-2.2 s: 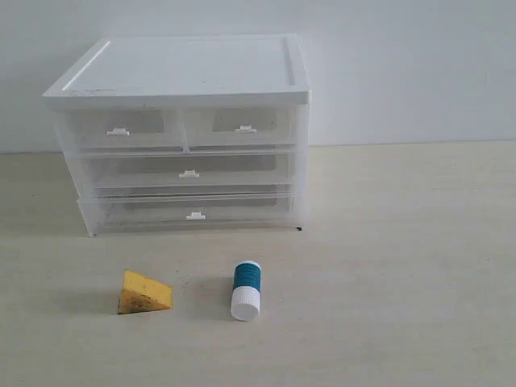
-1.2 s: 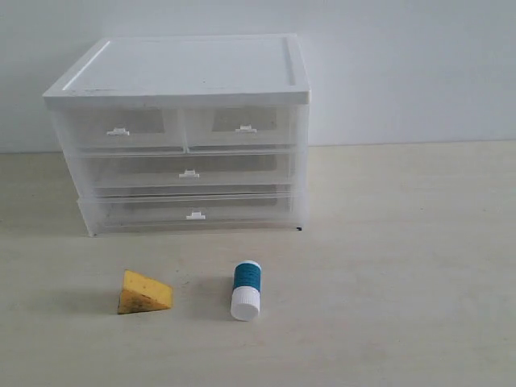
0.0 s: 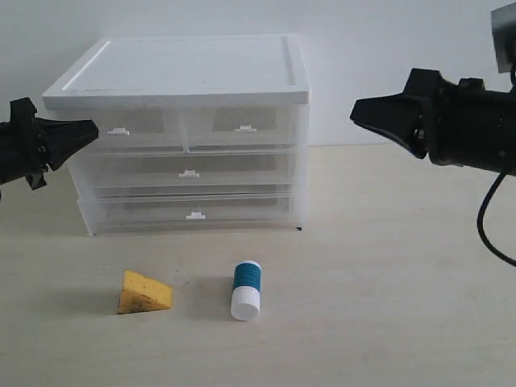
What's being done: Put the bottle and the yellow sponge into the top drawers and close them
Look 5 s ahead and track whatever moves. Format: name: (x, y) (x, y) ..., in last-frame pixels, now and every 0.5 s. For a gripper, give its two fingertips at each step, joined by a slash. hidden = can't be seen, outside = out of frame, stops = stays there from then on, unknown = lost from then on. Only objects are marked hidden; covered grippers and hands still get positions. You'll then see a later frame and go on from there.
robot's right gripper: (352, 110)/(352, 110) (261, 142)/(281, 160) (233, 124)/(249, 145) (229, 124)/(244, 144) (236, 129)/(239, 133) (232, 135)/(235, 137) (225, 163)/(225, 164) (209, 180)/(209, 180) (238, 145)/(238, 145) (236, 132)/(253, 151) (234, 135)/(254, 155)

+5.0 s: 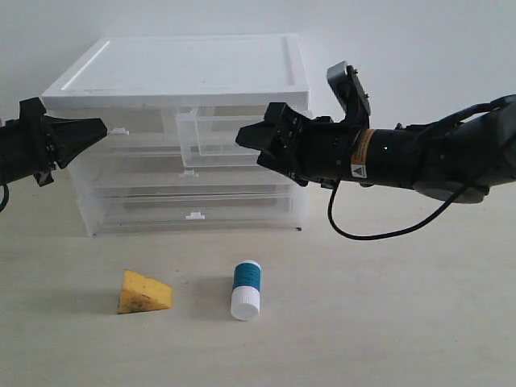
teal bottle with white cap: (246, 290) (246, 290) (246, 290) (246, 290) (246, 290) (246, 290) (246, 290) (230, 291) (217, 307) (219, 316) (182, 225)
small clear plastic drawer: (239, 135) (241, 134) (238, 142) (239, 152) stops
robot's right gripper: (234, 135)/(254, 155) (233, 139)/(250, 156) (235, 161)/(236, 162) (235, 179)/(236, 180) (212, 209)/(243, 223) (233, 293)/(272, 290) (212, 294)/(259, 276) (222, 292)/(233, 288) (197, 316)/(210, 309) (188, 339)/(217, 309) (162, 338)/(179, 312)

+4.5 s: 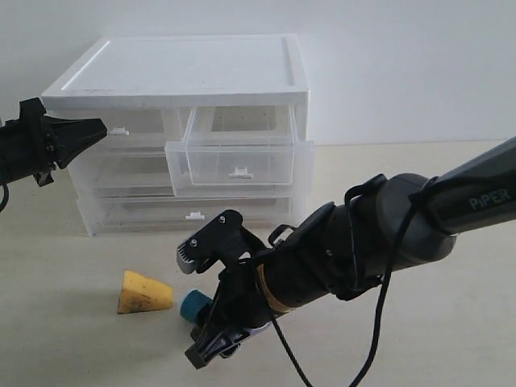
teal bottle with white cap: (219, 316) (179, 218) (185, 134) (255, 120) (252, 136) hidden (275, 146) (275, 146) (275, 146) (273, 146) (255, 154)
robot's right gripper: (190, 342)/(219, 310) (156, 328)/(172, 301) (182, 129)/(203, 95) (243, 146)/(255, 115) (239, 139)/(250, 109) (237, 142)/(252, 105) (242, 120)/(256, 106) (241, 119)/(241, 119) (258, 114)/(258, 114) (263, 104)/(263, 104) (231, 138)/(231, 138)

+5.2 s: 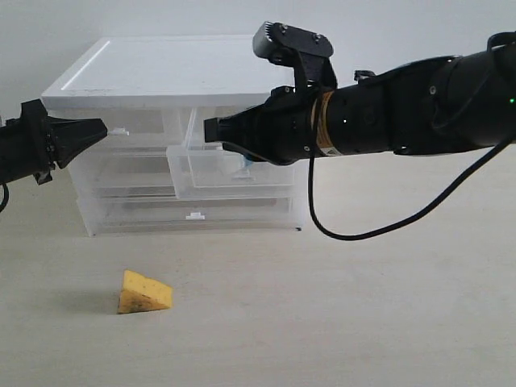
teal bottle with white cap: (247, 157) (246, 159) (249, 154) (248, 142) hidden hidden hidden hidden hidden hidden hidden
small clear plastic drawer: (241, 156) (241, 156) (241, 150) (239, 139) (239, 132) (239, 130) stops
robot's left gripper: (108, 127)/(109, 125) (108, 127)/(109, 125) (108, 127)/(109, 125) (108, 127)/(109, 125) (108, 127)/(109, 125) (108, 127)/(109, 125) (111, 132)/(111, 130) (126, 143)/(127, 116) (128, 137)/(128, 133) stops
robot's right gripper: (219, 143)/(219, 143) (179, 149)/(180, 149) (248, 194)/(248, 194) (252, 158)/(252, 158) (257, 131)/(257, 131) (249, 136)/(249, 136) (243, 139)/(243, 139) (237, 143)/(237, 143) (235, 144)/(235, 144) (247, 129)/(247, 129) (247, 116)/(247, 115)

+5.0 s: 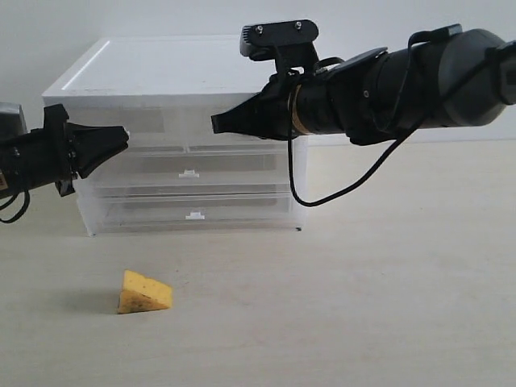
robot's left gripper: (129, 138)/(129, 134) (129, 139)/(130, 134) (135, 162)/(135, 160) (120, 146)/(122, 137) (110, 145)/(112, 123) (117, 150)/(118, 124) (137, 146)/(138, 121) (138, 140)/(139, 137) (143, 158)/(143, 156) (122, 149)/(124, 131) (125, 140)/(127, 123)
robot's right gripper: (247, 116)/(247, 115) (221, 123)/(222, 123) (230, 119)/(230, 119) (230, 139)/(230, 139) stops

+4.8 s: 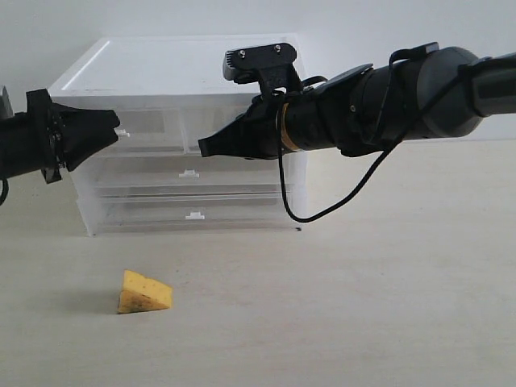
small clear plastic drawer: (240, 127) (240, 127) (240, 127) (240, 127) (239, 129) (236, 131) (235, 133) (235, 134) (235, 133) (234, 133) (231, 132)
small clear plastic drawer: (122, 131) (122, 131) (122, 131) (121, 132) (116, 140) (109, 151) (108, 155) (110, 155) (111, 154) (108, 159) (102, 169)
white plastic drawer cabinet: (184, 133) (184, 133) (184, 133) (184, 133) (178, 138) (168, 145) (165, 149) (165, 149) (166, 148) (165, 147) (162, 146)
robot's left gripper: (120, 133)/(122, 115) (128, 152)/(129, 132) (125, 143)/(126, 123) (124, 136)/(124, 133) (117, 152)/(118, 149) (110, 177)/(111, 174) (109, 177)/(111, 175) (114, 170)/(116, 168) (117, 170)/(118, 168) (117, 171)/(119, 169) (113, 175)/(114, 173)
robot's right gripper: (229, 139)/(229, 139) (229, 140)/(229, 140) (229, 140)/(229, 140) (228, 140)/(228, 140) (230, 139)/(230, 139) (226, 142)/(226, 142) (209, 153)/(209, 153) (205, 158)/(205, 158) (166, 111)/(167, 111) (114, 117)/(114, 117) (81, 125)/(82, 125)

